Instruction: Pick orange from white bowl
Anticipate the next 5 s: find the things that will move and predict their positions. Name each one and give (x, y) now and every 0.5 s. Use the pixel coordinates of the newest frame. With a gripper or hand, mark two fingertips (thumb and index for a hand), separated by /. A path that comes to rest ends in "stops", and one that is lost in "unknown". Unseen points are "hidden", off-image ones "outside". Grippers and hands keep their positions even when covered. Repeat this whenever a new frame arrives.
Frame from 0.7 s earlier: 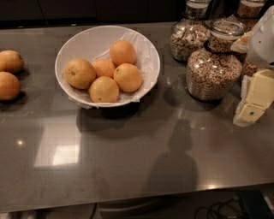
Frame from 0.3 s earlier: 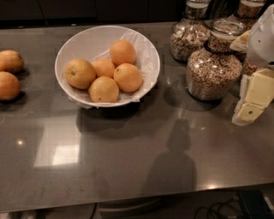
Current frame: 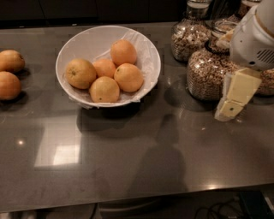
robot gripper: (221, 118)/(217, 44) (187, 108)/(182, 35) (170, 103)/(166, 31) (157, 97)/(154, 28) (134, 89)/(134, 24) (125, 89)/(126, 25) (111, 90)/(113, 28) (96, 92)/(97, 33) (91, 91)/(92, 38) (89, 86)/(91, 44) (88, 83)/(88, 43)

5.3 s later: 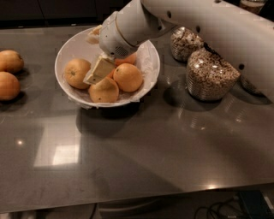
large orange: (80, 74) (80, 74) (80, 74) (80, 74) (80, 74) (80, 74) (80, 74) (80, 73) (80, 73) (83, 68) (93, 60)
robot gripper: (87, 82)/(87, 40) (83, 83)/(80, 43) (80, 86)/(76, 50) (79, 88)/(76, 54) (80, 91)/(77, 57) (80, 93)/(79, 57) (80, 91)/(79, 57) (79, 90)/(79, 58) (79, 90)/(79, 58) (81, 86)/(82, 52) (92, 79)/(92, 43)
human hand: outside outside (264, 20)/(268, 24) (268, 11)/(272, 14) outside outside outside (262, 21)/(265, 24) outside (263, 15)/(268, 18) outside

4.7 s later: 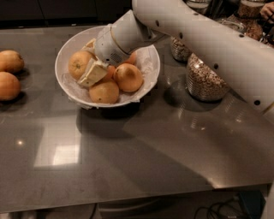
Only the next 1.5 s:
large orange: (84, 66) (98, 57) (112, 48) (121, 42)
robot gripper: (82, 84)/(83, 50) (96, 77)/(96, 40) (111, 69)/(110, 30) (120, 64)/(119, 23)

